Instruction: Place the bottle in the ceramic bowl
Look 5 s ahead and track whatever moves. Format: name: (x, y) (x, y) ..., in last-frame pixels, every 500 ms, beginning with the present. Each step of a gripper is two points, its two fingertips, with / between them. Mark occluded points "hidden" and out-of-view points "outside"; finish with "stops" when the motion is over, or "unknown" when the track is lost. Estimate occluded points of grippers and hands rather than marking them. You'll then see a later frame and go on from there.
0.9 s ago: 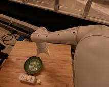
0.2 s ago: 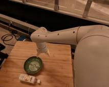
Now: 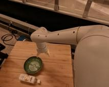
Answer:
small plastic bottle with white cap: (29, 79) (29, 79) (29, 79) (29, 79) (29, 79) (29, 79) (29, 79) (29, 79) (29, 79) (27, 79) (26, 80)
robot's right gripper: (39, 57)/(49, 56) (39, 57)/(49, 56) (39, 57)/(49, 56) (36, 61)/(46, 58) (27, 70)/(38, 64) (27, 71)/(37, 65) (26, 76)/(36, 69) (26, 83)/(36, 76) (26, 85)/(36, 77) (26, 85)/(34, 79) (29, 83)/(30, 81)

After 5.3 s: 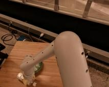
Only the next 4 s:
small plastic bottle with white cap: (26, 80) (22, 78) (19, 72) (27, 63) (31, 64) (29, 64) (28, 64) (28, 64) (29, 66)
robot's right gripper: (29, 82)/(30, 82) (26, 81)/(27, 81) (22, 75)/(22, 74) (31, 64)/(31, 63) (35, 66)/(35, 65) (32, 67)/(33, 66) (30, 68)/(33, 65) (26, 70)/(37, 62) (26, 70)/(37, 62)

